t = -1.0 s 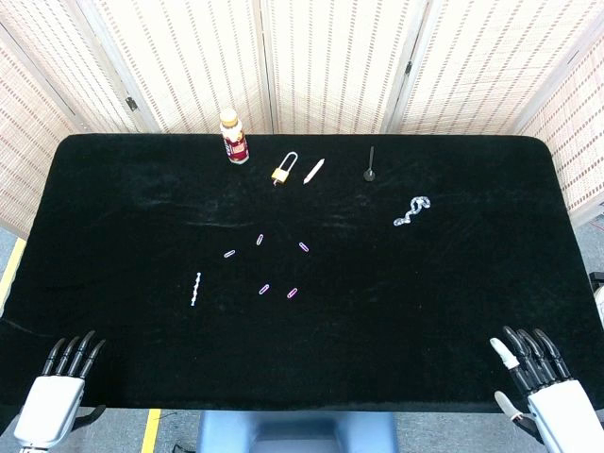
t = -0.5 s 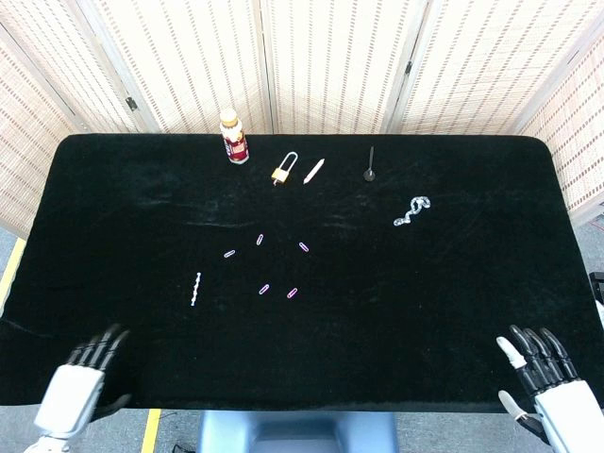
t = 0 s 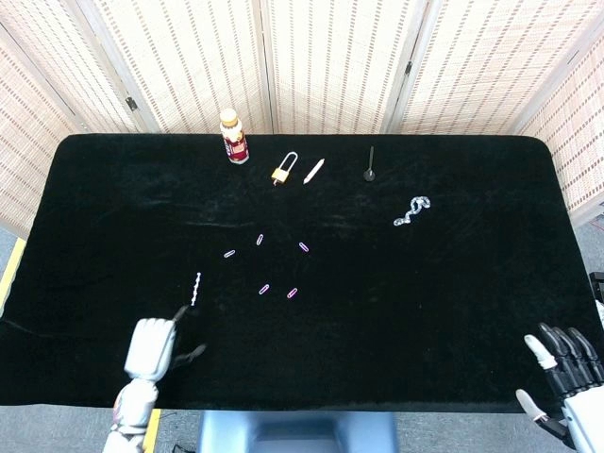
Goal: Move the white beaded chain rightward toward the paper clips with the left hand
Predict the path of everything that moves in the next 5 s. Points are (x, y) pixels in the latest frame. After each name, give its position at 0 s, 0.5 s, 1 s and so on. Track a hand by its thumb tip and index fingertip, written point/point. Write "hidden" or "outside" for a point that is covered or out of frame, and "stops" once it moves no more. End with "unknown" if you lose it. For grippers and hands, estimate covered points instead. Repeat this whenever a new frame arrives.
white beaded chain: (196, 289) (196, 289) (196, 289) (196, 289) (196, 289) (189, 286) (187, 284) stops
left robot hand: (205, 346)/(188, 306) (222, 319)/(211, 282) (226, 310)/(212, 270) (218, 306)/(201, 265) (201, 303)/(184, 262) (184, 295)/(169, 256) (190, 296)/(174, 257) (195, 301)/(180, 268) (187, 293)/(175, 270) (187, 293)/(180, 278) (183, 291)/(177, 282)
right robot hand: (518, 391)/(527, 336) (532, 384)/(547, 329) (536, 384)/(555, 328) (536, 384)/(555, 329) (536, 387)/(555, 331) (538, 385)/(557, 329) (535, 383)/(554, 328) stops

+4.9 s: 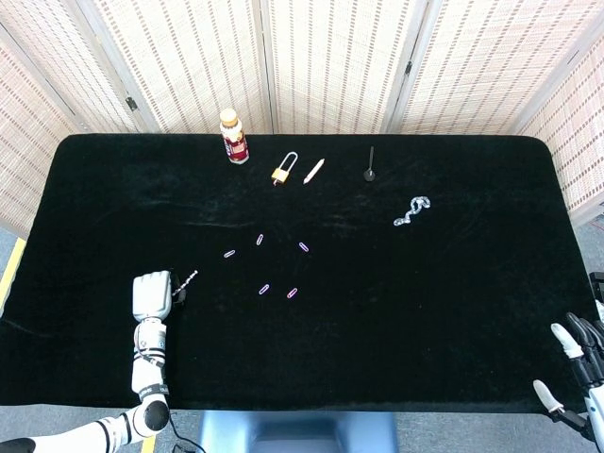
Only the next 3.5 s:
white beaded chain: (185, 283) (181, 283) (201, 273) (216, 262) (217, 262) (214, 257) (185, 266) (188, 281)
purple paper clip: (229, 254) (229, 254) (229, 254) (229, 254) (229, 253) (224, 249) (196, 258) (199, 276)
left robot hand: (183, 291)/(177, 282) (180, 291)/(175, 282) (200, 281)/(193, 271) (216, 270)/(209, 260) (218, 268)/(212, 260) (212, 264)/(206, 257) (183, 274)/(177, 265) (183, 289)/(173, 239)
right robot hand: (535, 380)/(552, 325) (533, 382)/(550, 327) (531, 382)/(548, 326) (531, 379)/(547, 321) (533, 376)/(550, 318) (529, 376)/(544, 318) (523, 376)/(534, 319) (520, 375)/(531, 318)

